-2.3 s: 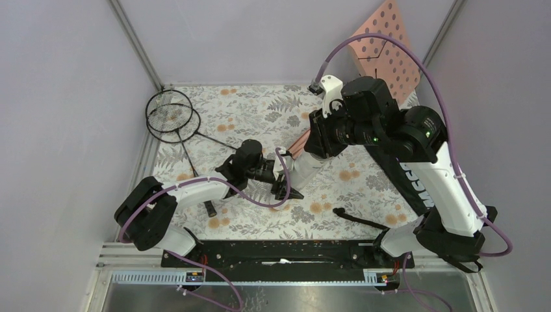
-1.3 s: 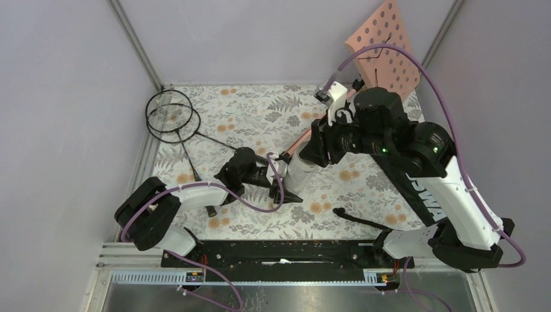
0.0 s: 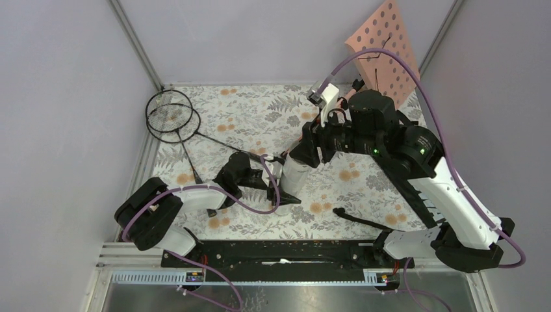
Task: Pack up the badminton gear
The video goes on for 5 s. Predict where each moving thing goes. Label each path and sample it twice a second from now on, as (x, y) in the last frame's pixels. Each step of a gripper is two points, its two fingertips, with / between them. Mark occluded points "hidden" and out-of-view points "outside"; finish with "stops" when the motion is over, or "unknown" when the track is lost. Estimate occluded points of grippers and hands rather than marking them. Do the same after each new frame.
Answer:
white shuttlecock tube: (294, 176) (294, 172) (298, 161) (323, 163) (348, 166) (339, 174) (317, 174) (284, 121) (281, 108) (281, 115) (281, 115)
robot's left gripper: (304, 185)/(302, 201) (304, 185)/(302, 201) (304, 169)/(307, 183) (285, 159)/(296, 166) (340, 173)/(351, 179) (343, 179)/(356, 186) (313, 184)/(324, 194) (268, 116)/(278, 129) (273, 104)/(279, 120) (275, 107)/(280, 128) (264, 91)/(277, 112)
robot's right gripper: (290, 154)/(299, 143) (295, 170)/(306, 149) (324, 135)/(350, 118) (352, 124)/(385, 123) (380, 141)/(410, 151) (380, 141)/(409, 151) (376, 139)/(406, 148) (372, 137)/(403, 144) (365, 134)/(395, 139) (363, 125)/(393, 129) (370, 138)/(397, 140)

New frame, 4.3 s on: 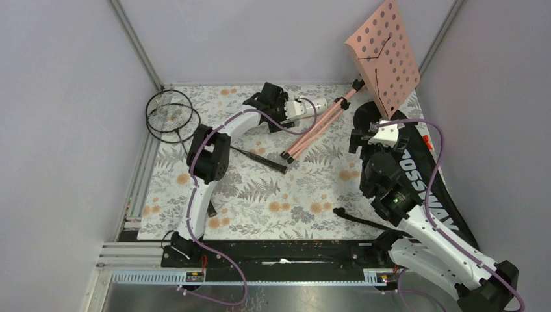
pink music stand: (368, 75) (368, 75) (368, 75) (368, 75) (370, 76) (377, 99) (379, 117) stops
black racket bag: (417, 179) (417, 179) (417, 179) (417, 179) (417, 180) (410, 176) (384, 136) (353, 93) (324, 103) (319, 107) (312, 97)
robot's left gripper: (276, 108)/(280, 127) (270, 106)/(277, 127) (264, 79)/(285, 96) (297, 152)/(313, 165) (297, 142)/(314, 156) (299, 134)/(317, 146) (296, 134)/(315, 146) (279, 133)/(295, 148) (276, 154)/(285, 177) (303, 158)/(301, 170) (298, 156)/(298, 156)
robot's right gripper: (362, 131)/(392, 135) (367, 126)/(396, 130) (370, 156)/(394, 149) (388, 177)/(407, 165) (409, 167)/(409, 167) (400, 158)/(400, 158) (376, 126)/(376, 126) (338, 108)/(338, 108) (319, 154)/(319, 154) (316, 158)/(316, 158) (323, 149)/(320, 130)

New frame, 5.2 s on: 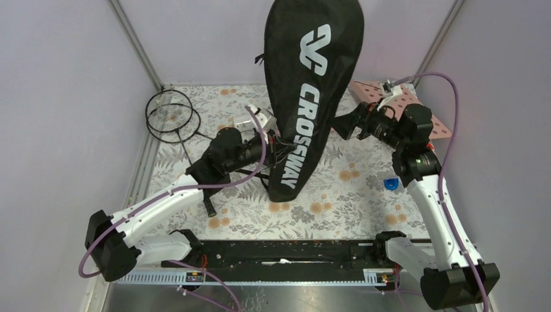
black racket bag: (309, 92) (295, 149) (311, 159) (311, 157) (310, 156) (310, 155) (312, 156) (307, 157) (306, 161) (307, 163) (311, 132)
robot's left gripper: (296, 145)/(296, 146) (294, 166)/(295, 166) (289, 173)/(289, 173) (287, 168)/(288, 168) (289, 165)/(290, 166) (290, 164)/(290, 164) (291, 164)/(291, 165) (291, 161)/(291, 162) (290, 162)/(295, 168) (273, 146)/(295, 167) (286, 147)/(305, 167)
robot's right gripper: (329, 119)/(345, 115) (345, 127)/(367, 131) (335, 106)/(354, 114) (353, 117)/(375, 126) (349, 118)/(370, 129) (348, 117)/(365, 127) (351, 99)/(368, 110) (353, 110)/(366, 119) (356, 116)/(356, 116) (341, 98)/(341, 98) (339, 71)/(339, 71)

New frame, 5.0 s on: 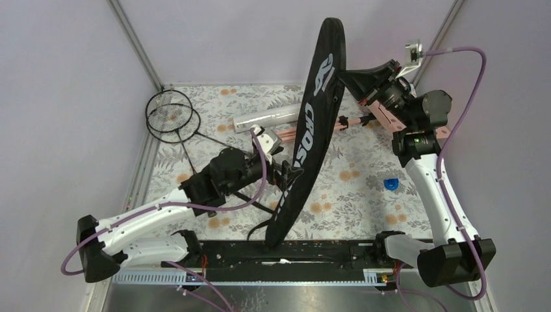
black racket bag: (311, 131) (310, 145) (307, 143) (302, 142) (292, 142) (281, 148) (278, 141) (280, 127) (276, 131) (285, 136) (298, 145)
robot's left gripper: (284, 148)/(304, 169) (301, 111)/(326, 129) (303, 107)/(329, 120) (300, 117)/(315, 123) (292, 139)/(292, 139) (285, 129)/(285, 129) (281, 125)/(282, 125) (270, 114)/(270, 114) (270, 121)/(270, 121) (270, 128)/(270, 128) (246, 141)/(269, 138)
robot's right gripper: (339, 71)/(339, 71) (332, 77)/(332, 77) (331, 79)/(331, 79) (337, 79)/(337, 79) (336, 82)/(336, 81) (322, 113)/(343, 114) (333, 131)/(353, 132) (307, 136)/(323, 134) (289, 134)/(306, 126) (297, 137)/(297, 137) (315, 139)/(315, 139)

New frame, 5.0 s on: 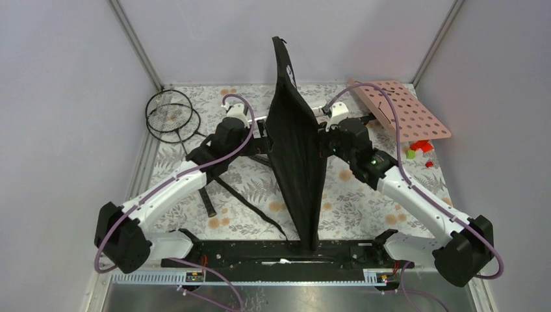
black racket bag: (297, 145) (302, 146) (307, 146) (309, 144) (311, 141) (312, 144) (313, 129) (312, 111) (311, 105) (309, 108) (305, 113)
black badminton racket: (182, 146) (182, 146) (182, 146) (182, 146) (186, 148) (218, 136) (244, 136) (257, 150) (249, 159) (251, 157) (268, 162)
robot's left gripper: (249, 142)/(273, 140) (211, 152)/(234, 142) (189, 173)/(205, 160) (186, 167)/(197, 158) (193, 162)/(193, 162) (222, 149)/(222, 149) (253, 160)/(253, 160) (257, 180)/(257, 180) (241, 184)/(242, 184) (241, 182)/(241, 182) (263, 185)/(263, 185)
robot's right gripper: (314, 139)/(314, 139) (317, 137)/(317, 137) (320, 138)/(320, 138) (322, 137)/(322, 137) (327, 137)/(327, 137) (328, 137)/(328, 137) (329, 133)/(329, 133) (324, 104)/(324, 104) (323, 101)/(323, 101) (319, 103)/(319, 103) (314, 108)/(314, 108)

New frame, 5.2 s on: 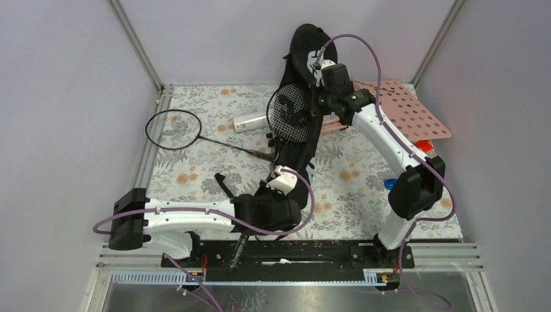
black racket bag: (304, 115) (298, 130) (293, 137) (290, 131) (286, 151) (285, 157) (286, 158) (290, 155) (293, 146) (300, 142) (306, 140)
black badminton racket: (273, 165) (279, 157) (282, 148) (282, 138) (276, 153) (274, 159) (274, 159) (279, 153) (284, 143) (290, 135) (293, 134)
robot's left gripper: (266, 185)/(266, 185) (279, 163)/(279, 163) (284, 149)/(285, 150) (283, 150)/(283, 150) (270, 158)/(287, 159) (250, 196)/(272, 200) (262, 219)/(267, 220) (270, 208)/(275, 209) (279, 201)/(284, 201) (280, 185)/(285, 185) (281, 180)/(286, 180)
robot's right gripper: (310, 110)/(310, 110) (297, 131)/(297, 131) (292, 138)/(292, 138) (286, 139)/(286, 139) (285, 152)/(285, 152) (283, 152)/(283, 152) (283, 153)/(283, 153) (284, 154)/(284, 154) (284, 144)/(284, 144) (287, 156)/(295, 155) (295, 173)/(307, 171)

